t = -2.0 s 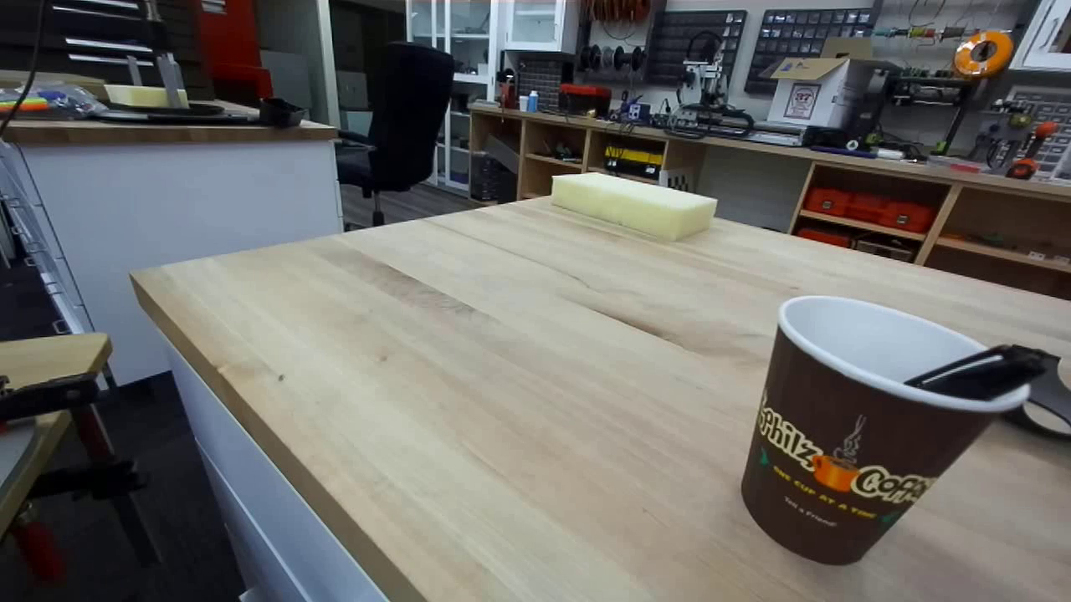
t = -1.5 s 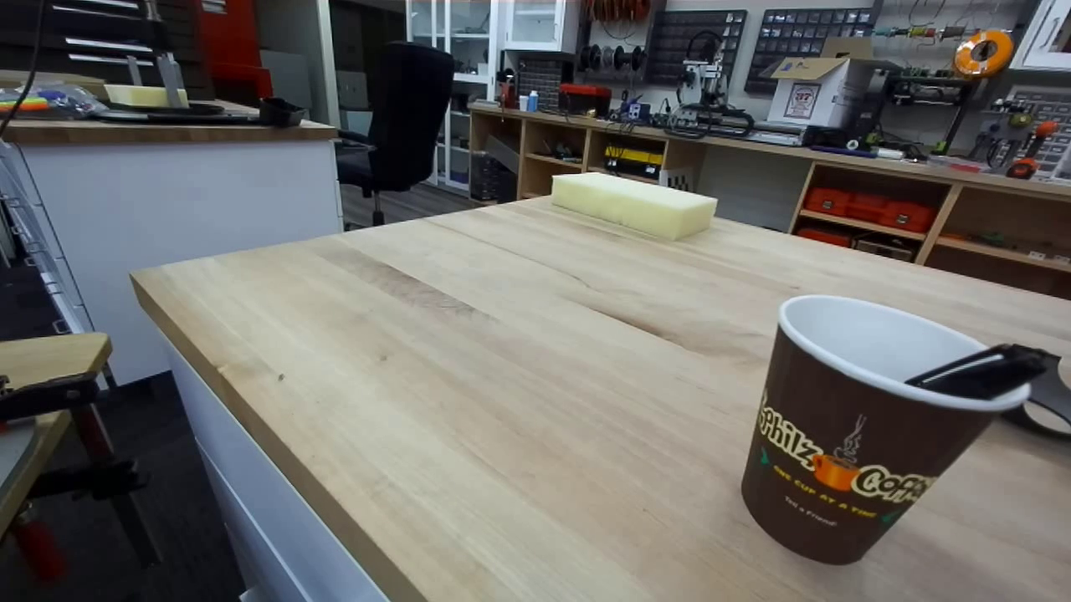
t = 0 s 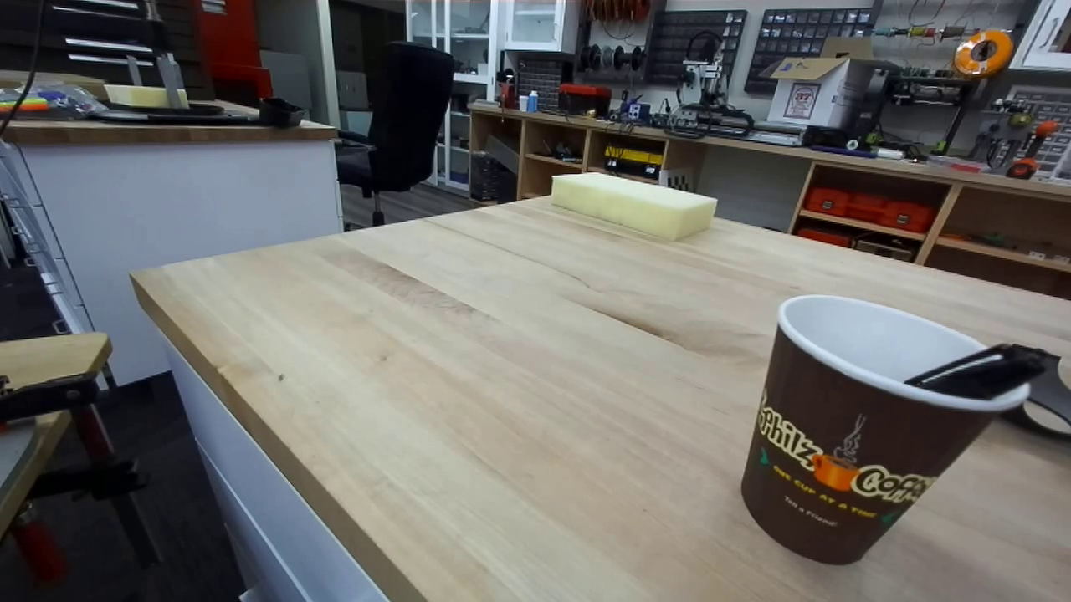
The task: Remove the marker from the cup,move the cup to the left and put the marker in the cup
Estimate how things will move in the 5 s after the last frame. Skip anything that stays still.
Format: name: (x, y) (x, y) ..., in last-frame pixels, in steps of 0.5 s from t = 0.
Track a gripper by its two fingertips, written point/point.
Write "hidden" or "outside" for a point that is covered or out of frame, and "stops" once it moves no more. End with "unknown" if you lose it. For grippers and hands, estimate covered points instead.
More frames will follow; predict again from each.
black robot gripper: outside outside outside outside outside (647, 93)/(978, 88) (708, 193)/(1034, 218) (768, 257)/(1069, 306) (801, 263)/(1069, 322) (812, 290)/(1069, 355) (832, 311)/(1051, 368)

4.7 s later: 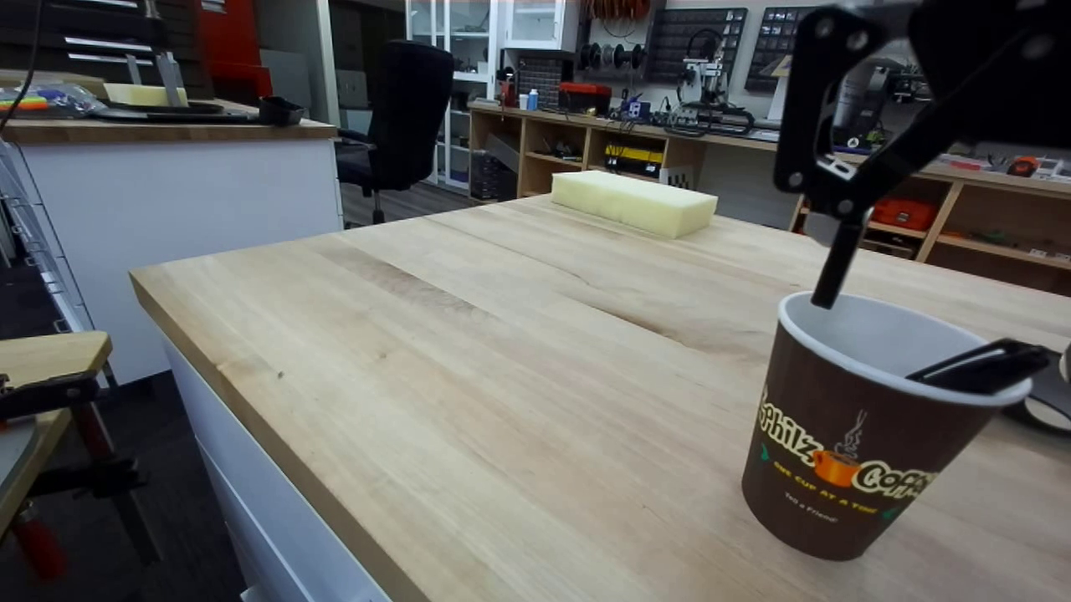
brown paper coffee cup: (874, 425) (874, 425) (874, 425) (874, 425) (946, 448) (968, 451) (968, 447) stops
gray marker with black cap: (914, 415) (911, 415) (910, 415) (910, 415) (940, 428) (973, 405) (1006, 368) (1039, 332) (1049, 244) (1018, 102) (855, 91)
black robot gripper: (822, 303)/(1069, 368) (837, 315)/(1041, 368) (798, 296)/(1069, 371) (826, 337)/(1035, 409) (917, 380)/(1018, 417) outside outside outside outside outside outside

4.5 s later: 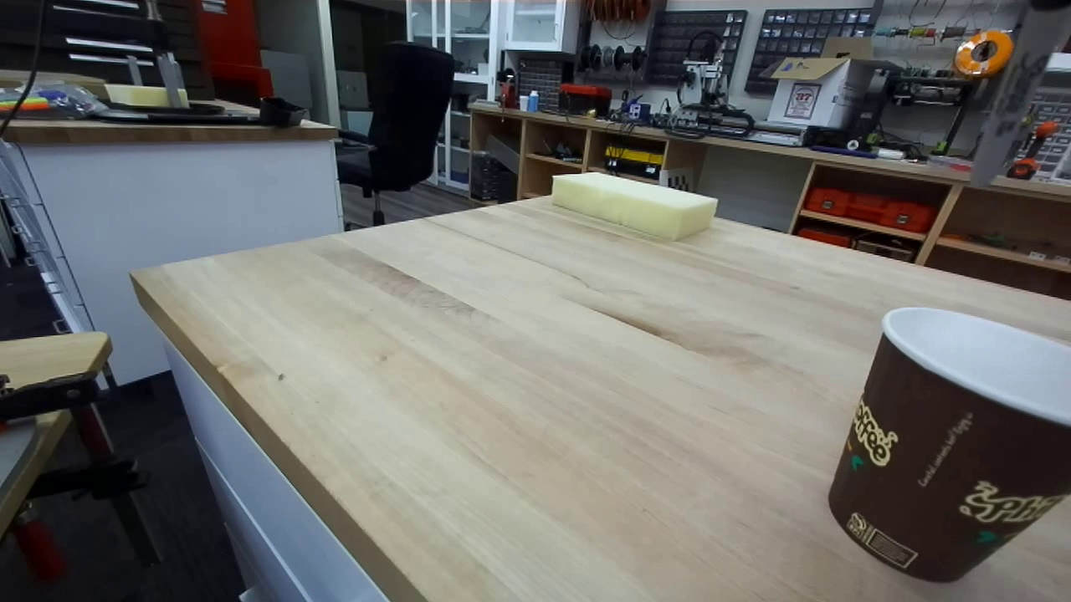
gray marker with black cap: (1016, 92) (843, 90) (670, 89) (574, 112) (519, 183) (480, 277) (467, 308) stops
black robot gripper: outside outside (641, 45)/(663, 47) (566, 78)/(586, 78) (528, 95)/(587, 95) (513, 101)/(633, 101) (570, 99)/(721, 97) (661, 92)/(831, 87) (734, 101)/(929, 104) (708, 191)/(923, 217) (693, 260)/(891, 309)

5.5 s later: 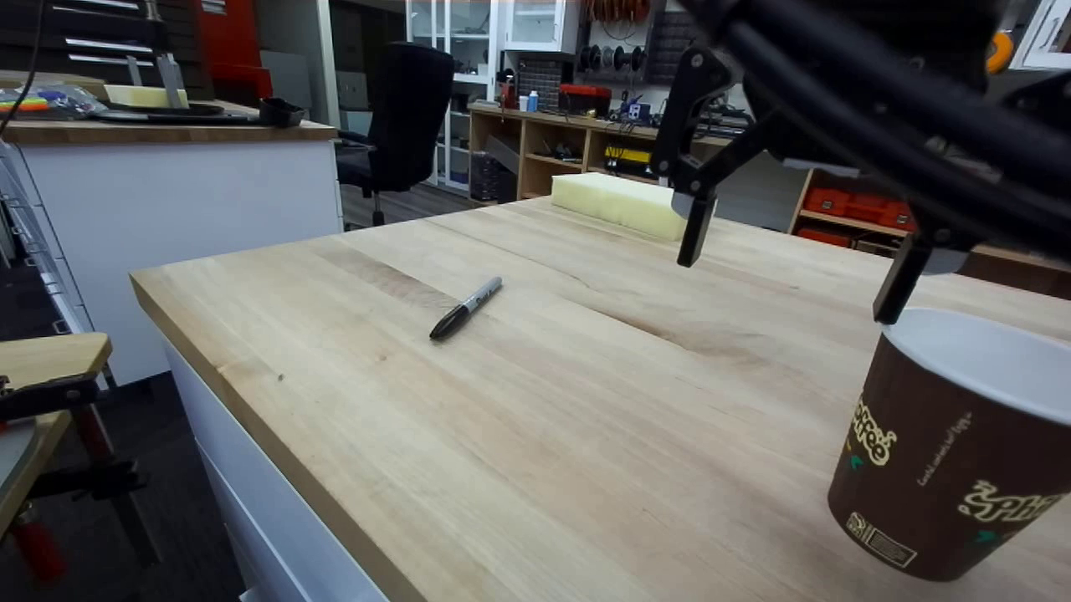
brown paper coffee cup: (969, 441) (965, 441) (956, 438) (924, 422) (900, 410) (868, 383) (836, 315) (804, 247) (758, 197) (686, 189) (626, 195)
black robot gripper: (686, 264)/(884, 319) (691, 276)/(898, 332) (690, 299)/(884, 346) (727, 338)/(823, 351) (765, 341)/(799, 342) (777, 309)/(802, 307) (757, 249)/(778, 248) (738, 190)/(755, 188) (700, 148)/(716, 146) (637, 145)/(653, 145) (587, 154)/(600, 154)

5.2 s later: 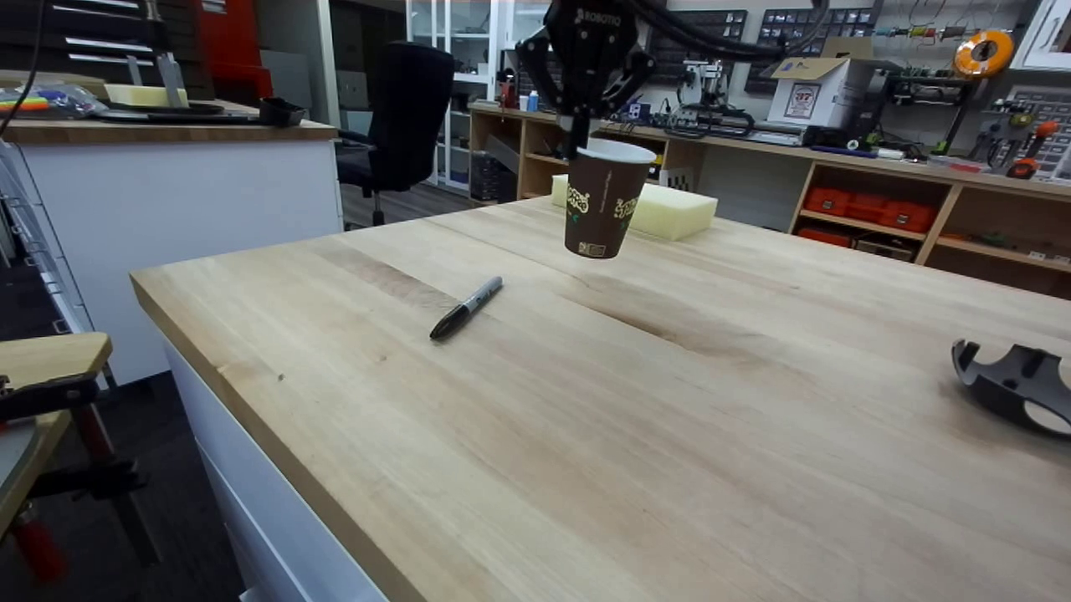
brown paper coffee cup: (604, 197) (561, 211) (547, 214) stops
black robot gripper: (569, 159)/(581, 159) (533, 174)/(543, 174) (515, 179)/(529, 179) (512, 161)/(561, 166) (509, 144)/(592, 152) (511, 149)/(598, 158) (509, 156)/(599, 167) (489, 176)/(581, 192) (458, 190)/(543, 212) (440, 214)/(521, 236) (421, 245)/(502, 268)

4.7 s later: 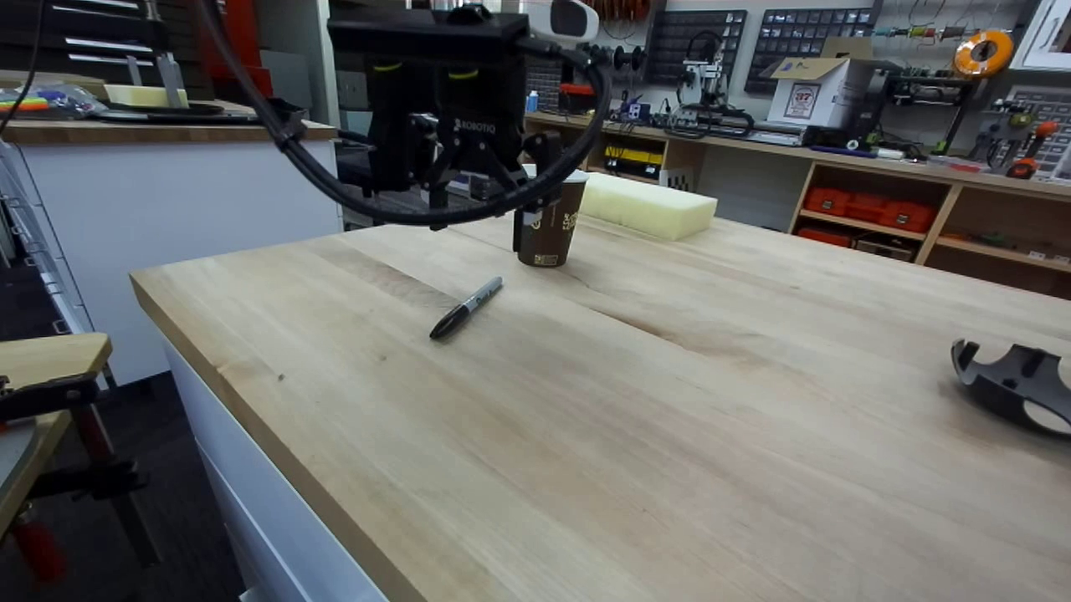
black robot gripper: (437, 229)/(517, 249) (408, 259)/(489, 284) (379, 289)/(461, 318) (387, 302)/(444, 322) (401, 312)/(428, 320) (410, 307)/(421, 309) (409, 291)/(428, 294) (394, 291)/(444, 301) (399, 298)/(458, 313) (418, 307)/(456, 319) (430, 311)/(447, 317)

